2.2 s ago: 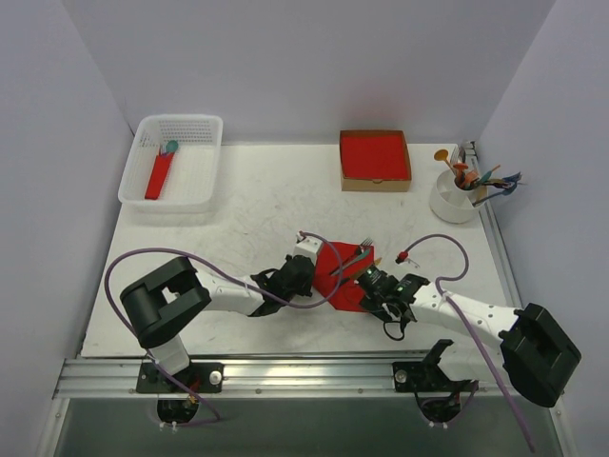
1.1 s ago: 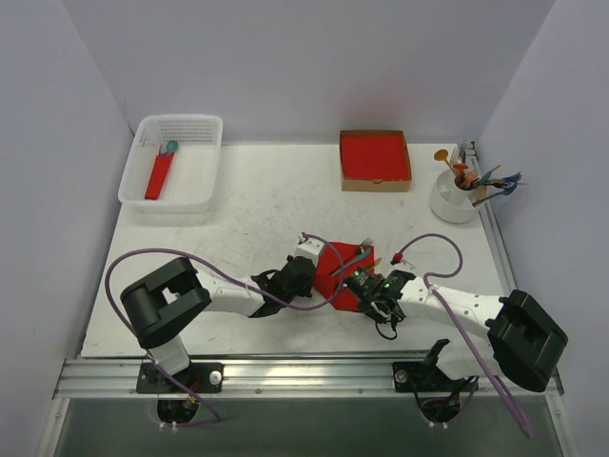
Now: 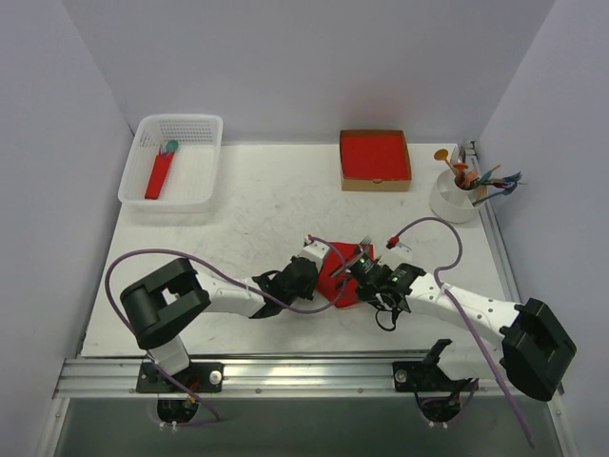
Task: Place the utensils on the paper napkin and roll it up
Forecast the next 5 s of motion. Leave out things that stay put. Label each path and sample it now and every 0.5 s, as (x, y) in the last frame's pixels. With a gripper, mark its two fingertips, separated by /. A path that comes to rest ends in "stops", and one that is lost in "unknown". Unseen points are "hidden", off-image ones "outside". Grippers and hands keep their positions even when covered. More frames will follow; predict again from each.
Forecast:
red paper napkin: (341, 272) (340, 272) (340, 272) (340, 272) (339, 271) (338, 270) (337, 268) (336, 266) (334, 266) stops
left gripper: (318, 279)/(312, 297) (324, 284)/(316, 302) (331, 287)/(321, 306) (334, 288)/(322, 308) (336, 286)/(322, 307) (337, 284)/(322, 305) (335, 282)/(322, 302) (335, 280)/(322, 300) (336, 280)/(324, 300) (335, 280)/(323, 300) (332, 282)/(319, 302)
right gripper: (359, 296)/(363, 291) (361, 295)/(364, 290) (362, 296)/(365, 291) (362, 296)/(365, 291) (361, 293)/(364, 288) (358, 288)/(361, 283) (353, 279)/(355, 274) (348, 271)/(350, 266) (344, 266)/(346, 261) (338, 257)/(340, 253) (333, 254)/(335, 250)

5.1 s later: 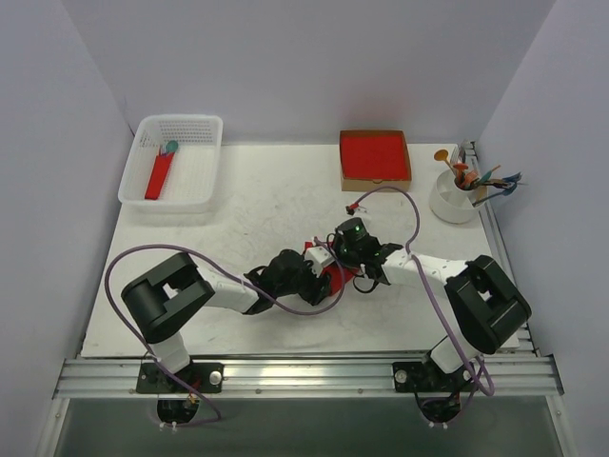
red paper napkin: (330, 265) (329, 263) (328, 263) (328, 263) (326, 263) (324, 262) (321, 261) stops
left gripper: (331, 283)/(319, 303) (323, 282)/(311, 302) (318, 281)/(305, 299) (317, 277)/(305, 296) (317, 276)/(304, 294) (316, 278)/(303, 296) (313, 282)/(299, 301) (311, 280)/(297, 299) (314, 276)/(301, 295) (316, 280)/(304, 299) (316, 285)/(304, 303)
right gripper: (332, 254)/(334, 249) (328, 255)/(330, 250) (324, 255)/(326, 250) (324, 254)/(326, 249) (322, 253)/(324, 248) (320, 252)/(322, 247) (317, 253)/(319, 248) stops

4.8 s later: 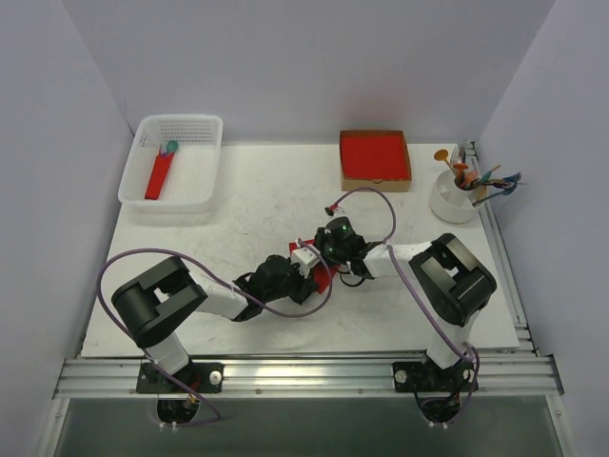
left gripper: (316, 284)/(304, 302) (317, 285)/(304, 303) (319, 286)/(305, 304) (320, 288)/(306, 306) (321, 289)/(306, 307) (322, 291)/(307, 308) (323, 292)/(308, 310) stops
right gripper: (314, 250)/(316, 246) (313, 250)/(315, 245) (309, 247)/(313, 245) (308, 244)/(315, 248) (332, 249)/(339, 253) (339, 257)/(345, 263) (339, 260)/(345, 265) (337, 250)/(344, 256) (337, 246)/(343, 251) stops

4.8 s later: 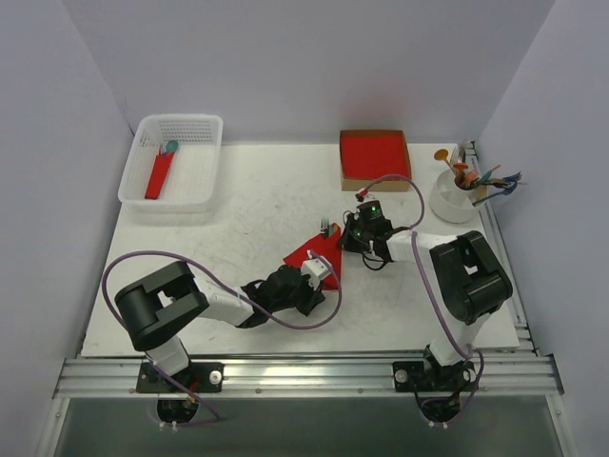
left gripper: (324, 297)/(308, 314) (323, 292)/(307, 310) (334, 271)/(321, 289) (334, 279)/(321, 296) (332, 285)/(318, 302) (336, 278)/(321, 298) (341, 267)/(325, 292) (342, 268)/(325, 293) (343, 269)/(326, 294) (338, 272)/(325, 295) (334, 275)/(322, 296)

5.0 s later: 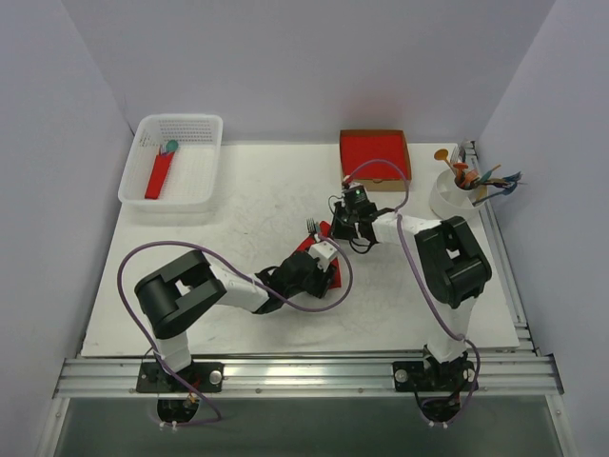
red paper napkin: (317, 259) (317, 263) (319, 268) (322, 278) stops
silver fork: (318, 247) (318, 249) (319, 253) (322, 262) (323, 265) (323, 264) (323, 264) (326, 263) hidden (331, 262) (331, 263)
teal spoon: (322, 249) (322, 252) (323, 256) (326, 265) (326, 267) hidden hidden hidden hidden hidden hidden
left gripper: (334, 275)/(322, 296) (332, 278)/(320, 300) (331, 282)/(318, 305) (330, 291)/(317, 314) (330, 293)/(316, 316) (330, 293)/(316, 316) (330, 293)/(316, 315) stops
right gripper: (330, 233)/(336, 238) (336, 221)/(343, 224) (342, 216)/(349, 219) (343, 242)/(349, 247) (335, 252)/(342, 257) (331, 254)/(338, 261) (327, 255)/(334, 265) (328, 253)/(336, 263) (329, 252)/(339, 259) (336, 262)/(343, 272) (336, 266)/(342, 276)

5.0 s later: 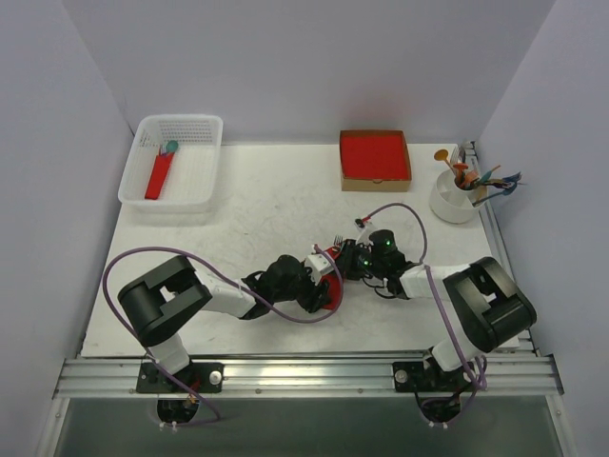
left gripper: (329, 288)/(315, 310) (325, 284)/(311, 308) (301, 257)/(298, 287) (252, 234)/(271, 257) (270, 236)/(282, 266) (287, 252)/(291, 272) (288, 266)/(290, 273) (291, 267)/(292, 272) (301, 268)/(301, 274) (311, 275)/(309, 281) (316, 281)/(313, 287)
right gripper: (336, 266)/(343, 276) (332, 271)/(339, 279) (324, 273)/(330, 279) stops

